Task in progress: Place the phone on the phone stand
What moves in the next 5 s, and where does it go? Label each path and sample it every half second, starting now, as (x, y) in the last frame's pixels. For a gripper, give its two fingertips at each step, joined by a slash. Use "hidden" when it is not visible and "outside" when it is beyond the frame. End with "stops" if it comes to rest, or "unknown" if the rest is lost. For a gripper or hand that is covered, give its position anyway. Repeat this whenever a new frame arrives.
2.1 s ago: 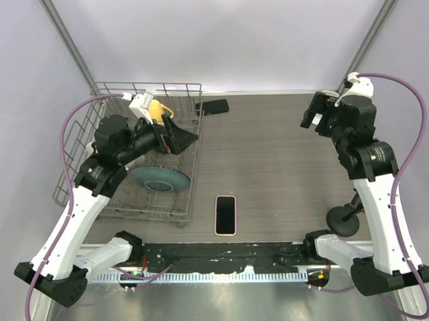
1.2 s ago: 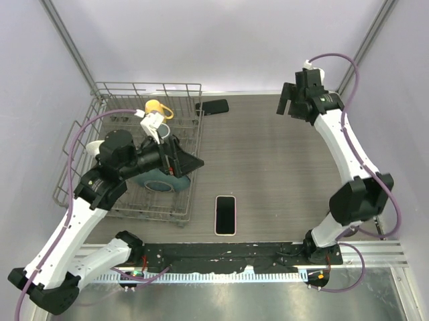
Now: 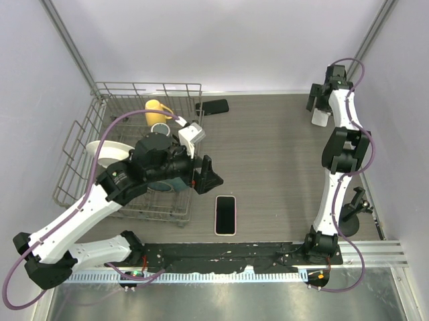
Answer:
white phone stand: (324, 110) (324, 110) (324, 110) (324, 110) (324, 110) (324, 110) (325, 113) (328, 115) (332, 118) stops
robot's right gripper: (312, 111)/(331, 114) (319, 110)/(333, 113) (318, 105)/(332, 109) (318, 105)/(330, 109) (316, 109)/(329, 113) (316, 107)/(329, 111) (318, 107)/(324, 109) (327, 112)/(332, 117) (331, 119)/(333, 125) (329, 112)/(335, 127) (328, 115)/(339, 130)

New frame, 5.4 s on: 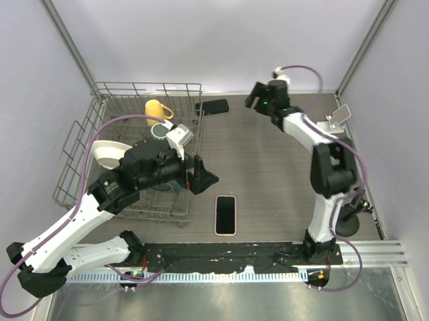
robot's right gripper: (245, 102)/(261, 108) (212, 110)/(213, 111) (220, 107)/(220, 107) (225, 110)/(225, 110) (231, 120)/(231, 120) (231, 106)/(237, 111) (224, 103)/(228, 108) (225, 108)/(226, 109) (220, 119)/(221, 119) (215, 115)/(229, 117) (223, 100)/(232, 106)

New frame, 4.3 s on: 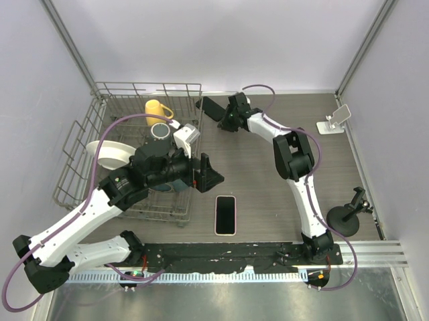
black phone: (211, 108) (211, 108) (211, 108) (209, 109) (211, 112) (214, 115) (219, 119) (224, 123) (228, 126) stops
robot's right gripper: (219, 126)/(223, 128) (219, 97)/(230, 100) (220, 103)/(229, 109) (217, 111)/(221, 113) (218, 120)/(220, 120) (224, 125)/(226, 125) (242, 145)/(244, 145) (226, 129)/(244, 131) (216, 128)/(234, 131) (217, 130)/(234, 131) (219, 134)/(238, 133)

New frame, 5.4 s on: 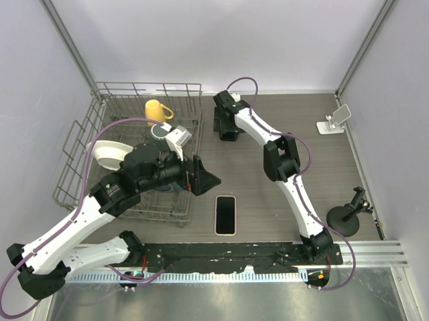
black phone: (229, 126) (229, 126) (233, 130) (244, 138) (254, 160) (255, 163) (255, 163) (255, 163) (255, 163) (256, 160) (240, 159)
robot's left gripper: (204, 168)/(221, 179) (204, 168)/(221, 180) (205, 169)/(222, 180) (206, 168)/(222, 180) (207, 170)/(223, 181) (208, 170)/(224, 181) (208, 170)/(224, 181) (208, 170)/(224, 181) (208, 170)/(224, 181) (203, 161)/(222, 170) (211, 155)/(228, 153)
robot's right gripper: (221, 131)/(239, 132) (221, 129)/(238, 130) (225, 132)/(242, 132) (235, 141)/(253, 141) (247, 166)/(265, 165) (247, 168)/(265, 166) (245, 165)/(266, 163) (246, 163)/(264, 161) (246, 162)/(264, 160) (248, 157)/(266, 153) (229, 165)/(245, 154)

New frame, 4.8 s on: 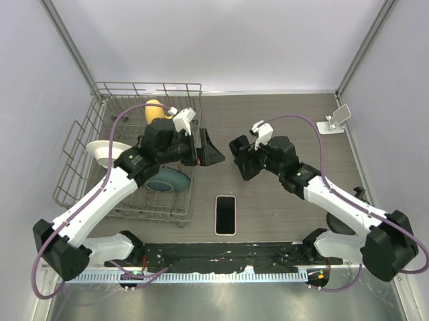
black phone: (244, 157) (234, 162) (231, 168) (227, 167) (219, 157) (217, 143) (220, 141) (220, 138) (221, 140) (224, 149) (227, 163)
robot's left gripper: (207, 157)/(224, 157) (214, 156)/(229, 153) (227, 161)/(229, 161) (219, 158)/(221, 158) (210, 144)/(212, 144) (204, 132)/(206, 132) (204, 131)/(205, 131) (203, 128)/(203, 127) (202, 130)/(202, 130) (202, 142)/(205, 140) (203, 156)/(210, 165)
robot's right gripper: (236, 160)/(252, 151) (226, 170)/(241, 156) (224, 176)/(238, 161) (220, 176)/(235, 162) (226, 174)/(243, 164) (234, 166)/(254, 166) (233, 155)/(236, 157) (236, 152)/(235, 151) (233, 145)/(233, 145) (241, 143)/(242, 143) (241, 162)/(242, 160)

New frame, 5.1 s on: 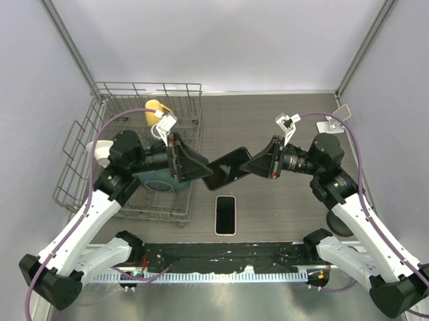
black phone: (227, 169) (226, 171) (225, 169) (226, 163) (226, 161) (226, 160) (230, 158) (279, 139) (335, 117) (340, 111) (339, 109)
robot's left gripper: (208, 161)/(211, 170) (218, 177)/(217, 180) (219, 174)/(220, 176) (221, 170)/(221, 171) (221, 168)/(221, 169) (221, 167)/(221, 168) (217, 161)/(222, 169) (191, 154)/(206, 166) (208, 175)/(222, 196) (205, 173)/(221, 195) (205, 170)/(221, 193)
robot's right gripper: (241, 166)/(242, 164) (240, 170)/(240, 168) (238, 162)/(239, 157) (243, 152)/(244, 149) (244, 149)/(244, 148) (243, 147)/(243, 146) (244, 147)/(244, 147) (287, 119)/(290, 119) (347, 109)/(350, 110) (353, 91)/(356, 91) (347, 97)/(350, 96)

